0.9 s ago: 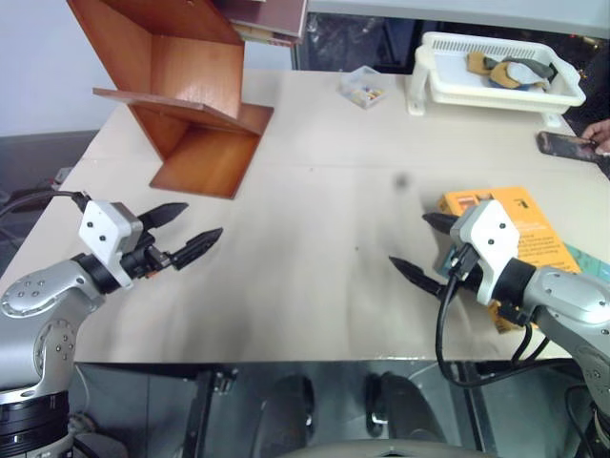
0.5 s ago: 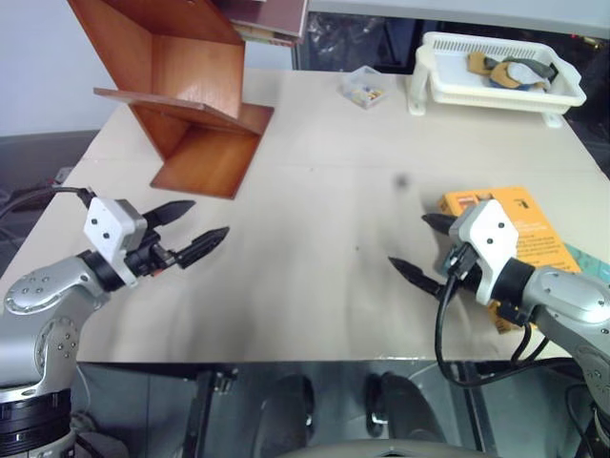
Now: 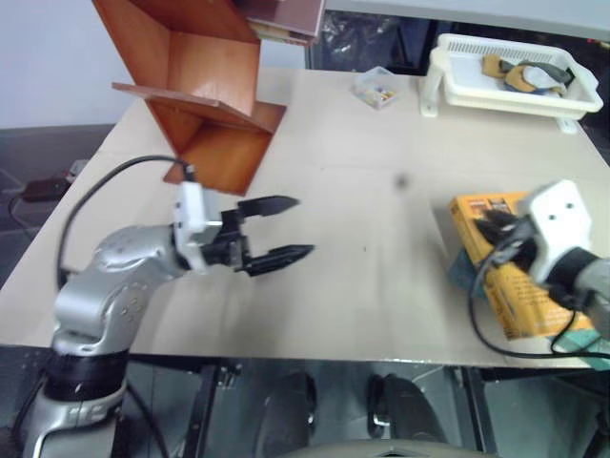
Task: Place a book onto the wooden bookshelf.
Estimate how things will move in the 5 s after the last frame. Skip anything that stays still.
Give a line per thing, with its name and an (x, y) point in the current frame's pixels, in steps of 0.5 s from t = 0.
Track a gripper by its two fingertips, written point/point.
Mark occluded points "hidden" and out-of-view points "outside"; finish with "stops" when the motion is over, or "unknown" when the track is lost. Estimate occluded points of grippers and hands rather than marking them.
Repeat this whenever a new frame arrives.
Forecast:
yellow paperback book: (526, 261) (523, 259) (520, 258) (521, 259) (518, 258) (487, 241) (452, 223) (434, 215) (429, 216) (416, 221) (402, 225)
teal book: (539, 289) (536, 286) (533, 285) (534, 285) (530, 284) (498, 263) (463, 244) (446, 235) (442, 236) (430, 240) (418, 244)
left gripper: (299, 201)/(315, 247) (353, 212)/(353, 265) (344, 214)/(347, 267) (335, 215)/(341, 266) (335, 212)/(340, 264) (331, 213)/(336, 263) (324, 212)/(334, 260) (316, 207)/(334, 246) (306, 211)/(329, 243) (305, 219)/(326, 253) (303, 226)/(323, 263)
right gripper: (483, 211)/(473, 219) outside outside (589, 287)/(593, 298) outside (551, 304)/(551, 310) (528, 278)/(527, 288) (507, 230)/(507, 239) (484, 203)/(484, 211) (468, 208)/(468, 215) (452, 212)/(452, 220)

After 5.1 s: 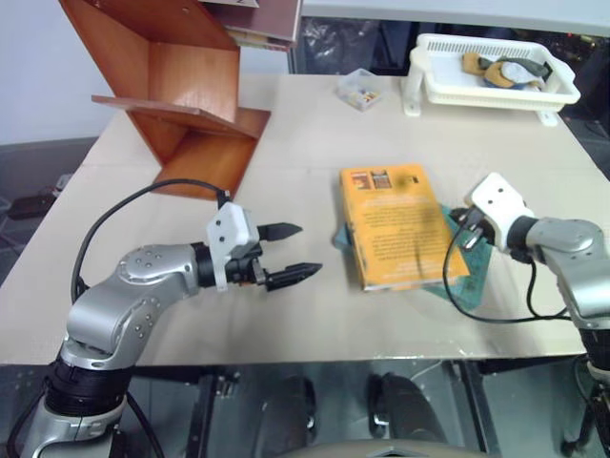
yellow paperback book: (399, 226) (396, 226) (390, 227) (385, 227) (385, 227) (382, 222) (367, 154) (334, 78) (219, 81) (177, 86) (173, 92)
left gripper: (303, 228)/(322, 265) (311, 224)/(321, 254) (324, 220)/(320, 242) (343, 215)/(330, 232) (349, 216)/(338, 229) (349, 216)/(339, 226) (333, 159)/(326, 170) (297, 73)/(294, 86) (198, 63)/(196, 78) (164, 65)/(162, 84) (154, 53)/(173, 94)
right gripper: (449, 213)/(449, 220) (451, 221)/(440, 240) (458, 223)/(435, 258) (459, 229)/(425, 275) (462, 227)/(424, 271) (463, 228)/(424, 271) (455, 219)/(418, 262) (442, 184)/(407, 227) (437, 143)/(403, 197) (426, 125)/(392, 187) (415, 134)/(383, 191)

